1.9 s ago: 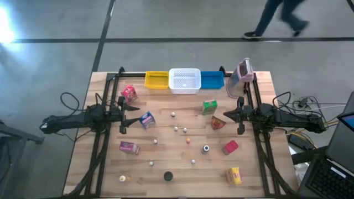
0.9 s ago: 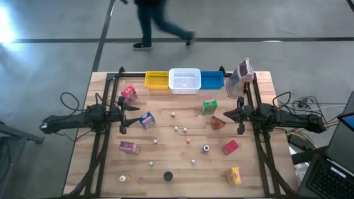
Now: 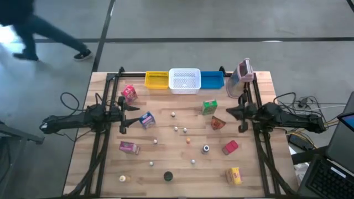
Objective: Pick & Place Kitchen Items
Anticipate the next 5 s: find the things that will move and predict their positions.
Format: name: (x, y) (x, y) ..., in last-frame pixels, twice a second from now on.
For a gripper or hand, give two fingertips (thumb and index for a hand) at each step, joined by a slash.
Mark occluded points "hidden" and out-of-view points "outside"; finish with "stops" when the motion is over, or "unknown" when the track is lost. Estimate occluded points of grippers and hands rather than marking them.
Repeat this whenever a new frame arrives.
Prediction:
robot's left gripper: (142, 111)/(142, 120) (142, 111)/(142, 119) (131, 100)/(132, 110) (131, 94)/(132, 103) (121, 85)/(127, 92) (121, 86)/(130, 94) (118, 88)/(128, 94) (120, 89)/(128, 95) (123, 89)/(131, 95) stops
robot's right gripper: (227, 109)/(227, 109) (236, 99)/(236, 99) (223, 87)/(223, 87) (217, 83)/(217, 83) (211, 81)/(211, 81) (206, 82)/(206, 82) (206, 85)/(206, 85) (206, 87)/(206, 87) stops

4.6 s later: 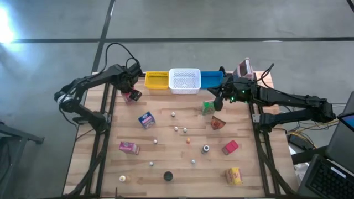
pink carton: (129, 94) (129, 94) (129, 94) (129, 93) (140, 74) (163, 62) (175, 63) (178, 66) (178, 70) (178, 74) (178, 75)
robot's left gripper: (124, 91)/(132, 97) (125, 91)/(132, 96) (126, 92)/(132, 96) (127, 91)/(132, 95) (137, 70)/(142, 74) (160, 61)/(163, 66) (173, 60)/(175, 65) (174, 63)/(176, 69) (175, 67)/(176, 73) (175, 71)/(176, 77) (177, 72)/(177, 78)

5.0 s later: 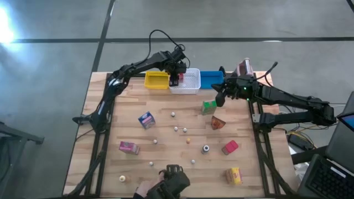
robot's left gripper: (177, 72)/(177, 78) (176, 69)/(176, 77) (175, 56)/(177, 66) (165, 69)/(166, 79) (151, 83)/(154, 93) (149, 85)/(152, 94) (149, 88)/(152, 97) stops
robot's right gripper: (211, 85)/(211, 85) (211, 85)/(211, 85) (211, 85)/(211, 85) (210, 90)/(210, 90) (206, 91)/(208, 85) (206, 95)/(207, 87) (210, 99)/(210, 91) (214, 106)/(214, 97) (212, 108)/(211, 100) (210, 111)/(209, 102) (207, 110)/(206, 102)

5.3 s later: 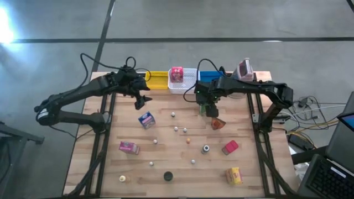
green carton: (207, 107) (208, 107) (208, 107) (207, 108) (206, 106) (204, 98) (198, 84) (196, 67) (192, 69) (191, 71) (190, 74)
hand on the right: outside outside outside outside outside outside outside outside (211, 190)/(217, 182) (209, 186)/(214, 178) (206, 182)/(211, 174)
robot's right gripper: (207, 109)/(206, 102) (208, 111)/(208, 103) (208, 110)/(207, 101) (207, 112)/(206, 104) (206, 110)/(206, 104) (203, 103)/(202, 98) (199, 85)/(199, 81) (198, 70)/(199, 66) (194, 73)/(195, 69) (190, 76)/(191, 72) (190, 77)/(190, 71)

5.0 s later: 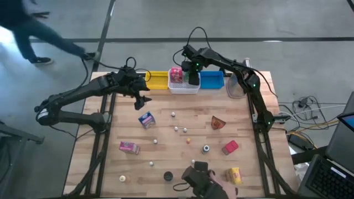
hand on the right: (206, 182)/(211, 174) (205, 182)/(211, 171) (209, 198)/(216, 193) outside outside outside outside outside outside outside outside
robot's left gripper: (149, 91)/(151, 100) (149, 91)/(151, 100) (146, 94)/(148, 103) (142, 98)/(144, 108) (144, 104)/(148, 114) (145, 106)/(149, 115) (143, 112)/(149, 120) (142, 113)/(147, 122) (139, 111)/(144, 120) (137, 110)/(143, 121) (141, 112)/(147, 122)
robot's right gripper: (190, 77)/(190, 71) (190, 74)/(190, 67) (192, 77)/(192, 70) (196, 74)/(196, 70) (198, 71)/(198, 70) (199, 73)/(199, 71) (200, 72)/(200, 69) stops

